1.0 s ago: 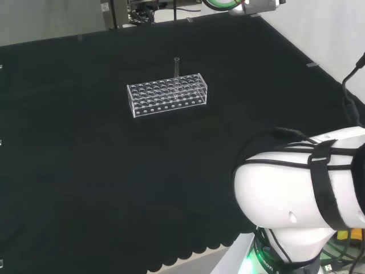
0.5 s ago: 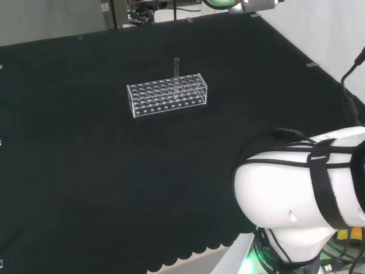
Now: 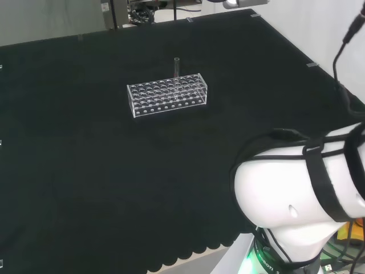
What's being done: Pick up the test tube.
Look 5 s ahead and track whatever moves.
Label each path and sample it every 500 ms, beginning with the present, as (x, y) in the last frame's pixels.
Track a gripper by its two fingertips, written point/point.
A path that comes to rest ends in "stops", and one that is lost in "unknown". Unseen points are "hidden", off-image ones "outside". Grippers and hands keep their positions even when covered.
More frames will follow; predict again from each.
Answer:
robot gripper: outside outside outside (171, 14)/(171, 0) (171, 24)/(171, 3) (170, 46)/(171, 21) (172, 58)/(172, 32) (174, 62)/(173, 37) (175, 65)/(175, 40) (175, 68)/(175, 44) (176, 71)/(175, 46)

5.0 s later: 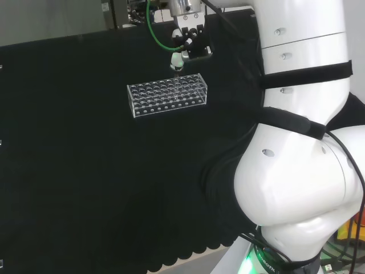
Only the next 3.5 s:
clear glass test tube: (176, 77) (176, 77) (176, 77) (176, 77) (175, 75) (175, 71) (176, 60) (177, 50)
robot gripper: (176, 71)/(175, 46) (174, 68)/(174, 45) (175, 70)/(173, 46) (176, 68)/(173, 51) (175, 63)/(174, 57) (175, 59)/(174, 53) (177, 48)/(176, 42) (179, 39)/(178, 33)

